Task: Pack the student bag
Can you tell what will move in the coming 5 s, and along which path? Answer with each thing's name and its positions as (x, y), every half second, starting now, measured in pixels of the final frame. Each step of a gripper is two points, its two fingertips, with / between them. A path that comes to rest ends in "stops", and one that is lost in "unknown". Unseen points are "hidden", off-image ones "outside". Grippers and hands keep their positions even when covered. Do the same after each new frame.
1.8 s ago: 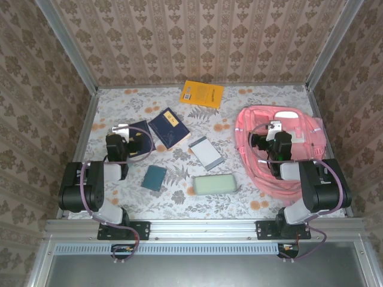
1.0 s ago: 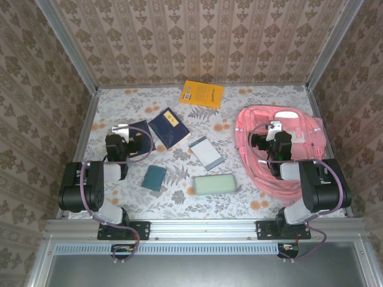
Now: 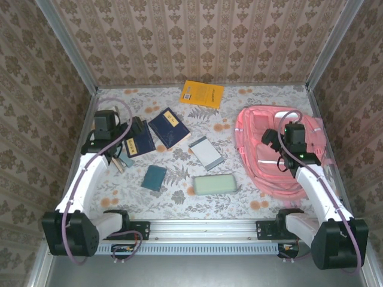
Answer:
pink backpack: (281, 151) (272, 148) (262, 144) (261, 143) (260, 143) (247, 136) (230, 126) (231, 126) (231, 125) (231, 125) (226, 123)
mint green pencil case: (215, 184) (215, 184) (202, 187) (199, 188) (199, 188) (189, 188) (180, 188) stops
white and grey notepad: (206, 153) (206, 153) (198, 150) (196, 149) (196, 148) (186, 139) (170, 121) (170, 121) (170, 121) (170, 120) (168, 119)
navy book with yellow label: (169, 128) (169, 128) (169, 128) (169, 128) (169, 128) (159, 119) (144, 106) (144, 106) (144, 106) (143, 106) (141, 104)
robot's left gripper: (117, 131)/(137, 123) (135, 139)/(156, 134) (151, 143)/(172, 140) (195, 148)/(211, 146) (218, 158)/(222, 157) (205, 136)/(205, 136) (188, 110)/(194, 110) (192, 129)/(204, 131) (211, 151)/(223, 155) (220, 157)/(229, 160) (222, 167)/(227, 169)
robot's right gripper: (269, 134)/(288, 145) (241, 158)/(260, 165) (207, 133)/(226, 137) (245, 134)/(266, 141) (258, 146)/(279, 155) (257, 147)/(279, 155) (251, 150)/(272, 157) (256, 151)/(271, 159) (262, 146)/(269, 156) (259, 147)/(259, 148) (252, 146)/(252, 146)

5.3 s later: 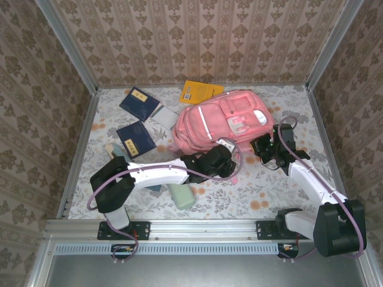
robot's left gripper: (227, 162)/(232, 164) (226, 155)/(231, 158) (228, 152)/(237, 157) (218, 150)/(225, 152) (213, 155)/(221, 158) (225, 157)/(231, 160) (231, 152)/(231, 152) (217, 154)/(217, 154) (206, 151)/(213, 153) (184, 150)/(200, 146) (196, 154)/(199, 152)

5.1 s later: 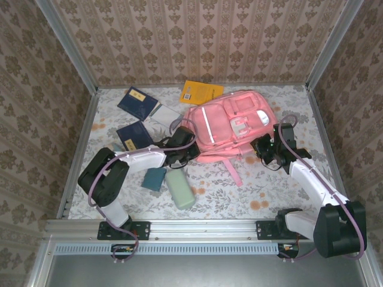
robot's left gripper: (197, 152)/(198, 152) (196, 147)/(196, 147) (198, 142)/(198, 142) (198, 145)/(198, 145) (197, 145)/(197, 145) (196, 145)/(196, 145) (197, 143)/(197, 143) stops
robot's right gripper: (251, 144)/(252, 146) (250, 150)/(258, 156) (237, 168)/(243, 169) (233, 165)/(239, 167) (233, 166)/(240, 168) (230, 165)/(238, 167) (232, 165)/(239, 167) (230, 166)/(236, 168) (225, 165)/(231, 166) (229, 163)/(235, 165) (232, 166)/(238, 167)

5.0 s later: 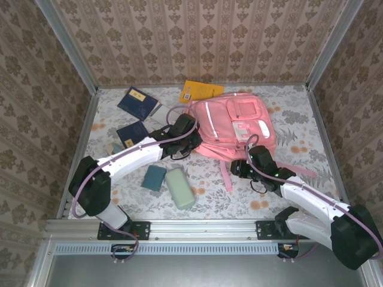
robot's left gripper: (198, 140)/(198, 140) (198, 140)/(198, 140) (197, 140)/(197, 140) (197, 141)/(197, 141) (199, 142)/(199, 142) (196, 139)/(196, 139) (192, 139)/(194, 137) (196, 150)/(206, 151) (215, 165)/(221, 168) (217, 164)/(223, 168) (217, 165)/(224, 170)
robot's right gripper: (232, 166)/(238, 167) (232, 164)/(239, 164) (234, 161)/(241, 161) (236, 158)/(236, 158) (220, 162)/(221, 162) (219, 157)/(225, 156) (233, 155)/(245, 161) (234, 154)/(244, 163) (243, 151)/(252, 161) (247, 155)/(256, 166) (247, 156)/(256, 166)

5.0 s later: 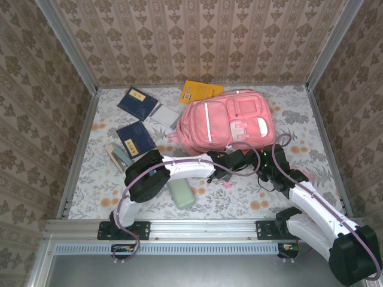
pink backpack: (226, 123) (226, 123) (226, 123) (226, 123) (234, 125) (248, 126) (243, 130) (244, 132) (248, 133) (249, 132) (254, 130)
robot's left gripper: (217, 165)/(224, 170) (220, 164)/(225, 167) (221, 166)/(221, 166) (222, 164)/(222, 164) (213, 156)/(213, 156) (197, 140)/(197, 140) (206, 155)/(206, 155) (229, 166)/(229, 166) (230, 168)/(230, 168) (229, 169)/(229, 169) (209, 152)/(209, 152)
robot's right gripper: (247, 156)/(256, 166) (247, 156)/(256, 167) (246, 157)/(255, 167) (236, 157)/(242, 165) (248, 156)/(249, 156) (266, 157)/(266, 157) (268, 140)/(274, 148) (253, 159)/(262, 168) (243, 169)/(250, 180) (249, 171)/(249, 172) (266, 165)/(267, 165)

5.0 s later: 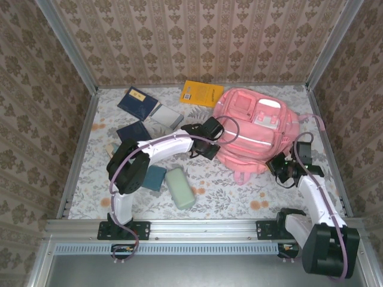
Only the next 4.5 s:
pink backpack: (254, 130) (254, 133) (258, 136) (258, 136) (259, 136) (260, 136) (263, 135) (259, 134) (244, 139) (238, 140)
robot's left gripper: (209, 151)/(209, 151) (224, 159)/(224, 159) (237, 166)/(237, 166) (236, 167)/(236, 167) (236, 168)/(236, 168) (225, 158)/(225, 158) (219, 136)/(219, 136) (207, 129)/(216, 133) (195, 121)/(208, 124) (180, 127)/(192, 128)
robot's right gripper: (267, 165)/(267, 165) (270, 146)/(276, 154) (251, 163)/(256, 172) (248, 160)/(251, 169) (249, 164)/(249, 164) (259, 165)/(259, 165) (264, 161)/(264, 161) (256, 153)/(256, 153) (219, 154)/(219, 154) (215, 138)/(223, 141)

